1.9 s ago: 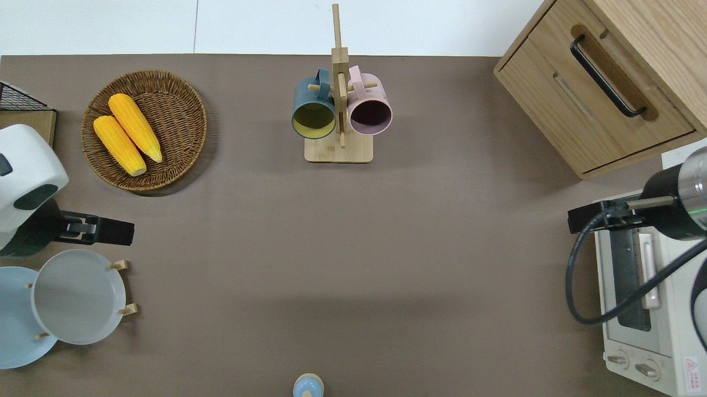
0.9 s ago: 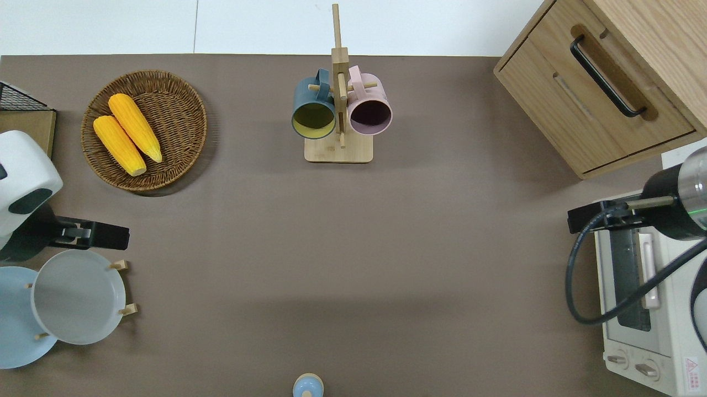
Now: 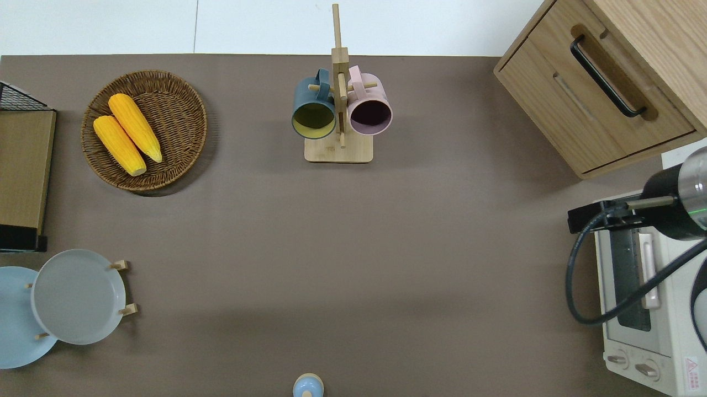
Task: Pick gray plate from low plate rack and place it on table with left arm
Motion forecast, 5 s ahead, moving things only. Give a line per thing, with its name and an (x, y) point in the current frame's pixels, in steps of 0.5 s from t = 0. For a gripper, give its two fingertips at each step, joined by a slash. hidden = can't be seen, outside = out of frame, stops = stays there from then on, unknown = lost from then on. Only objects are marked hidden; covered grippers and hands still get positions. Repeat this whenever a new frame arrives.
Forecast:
gray plate: (78, 297) (78, 297) (78, 297) (78, 297) (78, 297) (78, 297) (78, 297) (78, 297) (80, 296) (76, 296) (64, 293)
robot's left gripper: (43, 245)/outside (13, 256)/outside (16, 271)/outside (37, 284)/outside (54, 290)/outside (72, 294)/(21, 303) (80, 296)/(31, 304) (75, 298)/(43, 303) (62, 300)/(58, 301) (61, 300)/(56, 301) (45, 296)/(40, 297)

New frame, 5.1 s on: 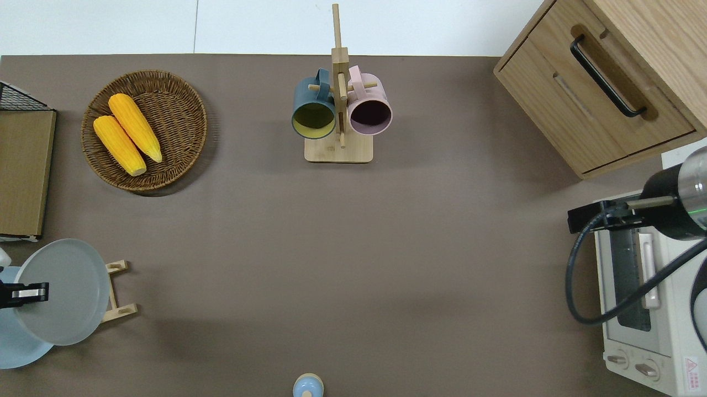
gray plate: (62, 292) (43, 289) (66, 293) (98, 299) (134, 302) (163, 304) (183, 307) (193, 311) (201, 313) (206, 315) (207, 313)
robot's left gripper: (43, 296)/(37, 296) (16, 294)/(11, 295) (34, 297)/(29, 298) (71, 304)/(67, 305) (114, 303)/(111, 304) (145, 302)/(142, 302) (168, 305)/(165, 306) (180, 308)/(178, 308) (187, 312)/(185, 312) (189, 313)/(187, 313) (195, 312)/(177, 310)

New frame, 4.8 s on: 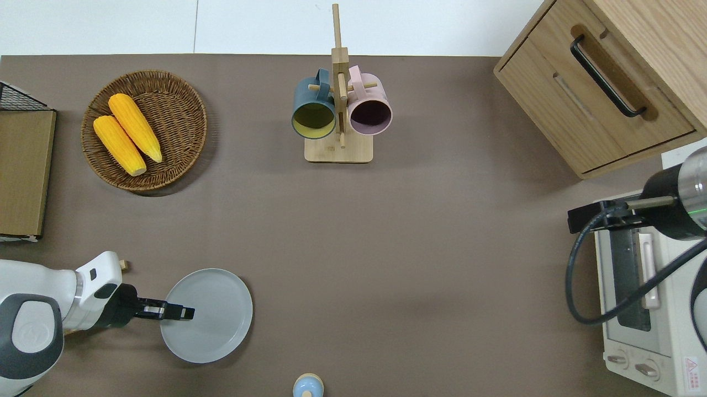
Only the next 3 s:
robot's left gripper: (192, 314)/(184, 313) (197, 307)/(170, 304) (179, 288)/(149, 283) (145, 258)/(105, 253) (95, 248)/(45, 243) (62, 262)/(5, 256) (80, 261)/(23, 251)

